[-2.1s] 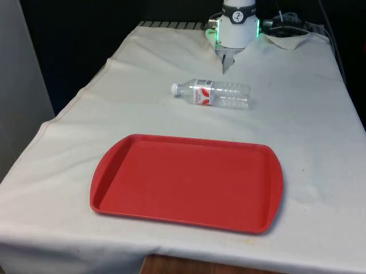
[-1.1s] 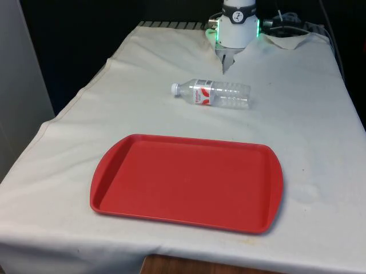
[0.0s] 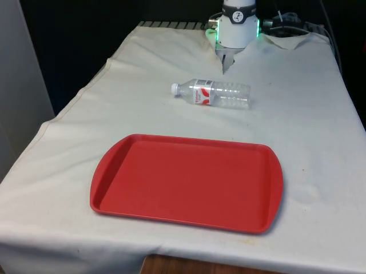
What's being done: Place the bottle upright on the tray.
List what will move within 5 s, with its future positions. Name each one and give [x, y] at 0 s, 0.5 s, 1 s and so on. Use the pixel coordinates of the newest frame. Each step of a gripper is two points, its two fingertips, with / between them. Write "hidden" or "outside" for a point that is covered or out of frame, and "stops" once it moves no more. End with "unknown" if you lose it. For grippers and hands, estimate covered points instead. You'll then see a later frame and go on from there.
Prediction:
black two-finger gripper: outside [202, 3]/[241, 5] [194, 26]/[232, 27] [187, 45]/[222, 47] [180, 60]/[214, 64] [181, 62]/[214, 66] [181, 66]/[213, 70] [181, 66]/[213, 71] [182, 65]/[212, 71] stops

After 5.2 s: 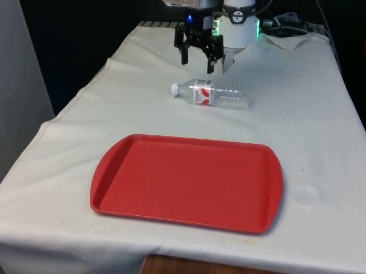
black two-finger gripper: [185, 64]/[210, 73] [186, 63]/[209, 73] [187, 63]/[207, 73] [188, 62]/[206, 74] [189, 62]/[205, 74] [190, 62]/[203, 74] [192, 61]/[202, 74] [193, 61]/[200, 74] [195, 61]/[198, 74] [196, 61]/[196, 74] [196, 61]/[194, 74]

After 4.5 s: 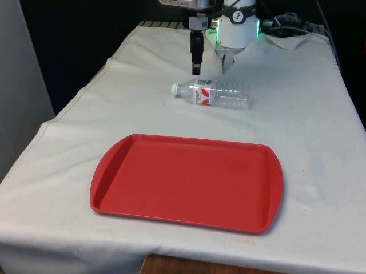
black two-finger gripper: [196, 61]/[196, 74] [196, 61]/[194, 74] [199, 62]/[195, 76] [202, 63]/[195, 77] [205, 64]/[195, 78] [206, 65]/[195, 79] [206, 65]/[196, 79] [210, 66]/[200, 79] [209, 67]/[199, 81] [209, 69]/[199, 83] [208, 71]/[199, 85]

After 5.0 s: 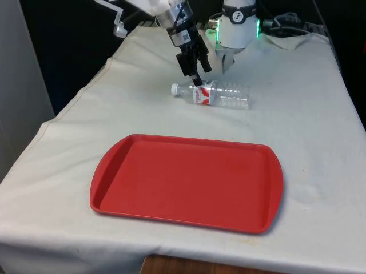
clear plastic water bottle: [213, 94] [213, 94] [213, 94] [213, 94] [214, 93] [215, 90] [216, 82] [217, 71] [218, 60] [220, 49] [221, 43]
black two-finger gripper: [208, 71]/[199, 85] [209, 74]/[199, 89] [209, 78]/[199, 92] [209, 80]/[199, 95] [210, 83]/[204, 95] [210, 82]/[207, 92] [211, 74]/[208, 84] [212, 63]/[209, 73] [213, 52]/[210, 62] [215, 41]/[212, 51] [215, 36]/[213, 46]

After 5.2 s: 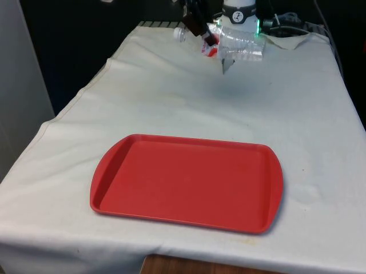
clear plastic water bottle: [221, 42] [218, 40] [214, 41] [206, 43] [199, 46] [195, 47] [196, 50] [197, 53] [194, 56] [190, 57] [185, 56]
black two-finger gripper: [216, 34]/[213, 44] [212, 32]/[209, 42] [207, 32]/[204, 41] [200, 33]/[196, 43] [193, 35]/[190, 45] [189, 37]/[186, 47] [191, 40]/[188, 50] [193, 43]/[190, 54] [192, 46]/[188, 56] [188, 47]/[185, 58] [184, 46]/[181, 57]

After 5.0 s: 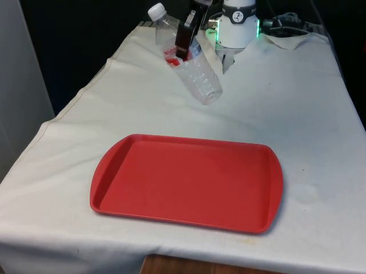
clear plastic water bottle: [185, 56] [184, 55] [178, 61] [172, 71] [167, 81] [167, 87] [170, 97] [172, 105] [173, 112] [173, 119] [173, 123]
black two-finger gripper: [184, 46]/[181, 57] [183, 45]/[179, 56] [178, 53]/[173, 64] [173, 63]/[168, 74] [168, 73]/[163, 84] [168, 79]/[163, 90] [172, 87]/[167, 99] [174, 95]/[169, 106] [174, 101]/[170, 112] [174, 109]/[170, 120] [174, 111]/[170, 123]

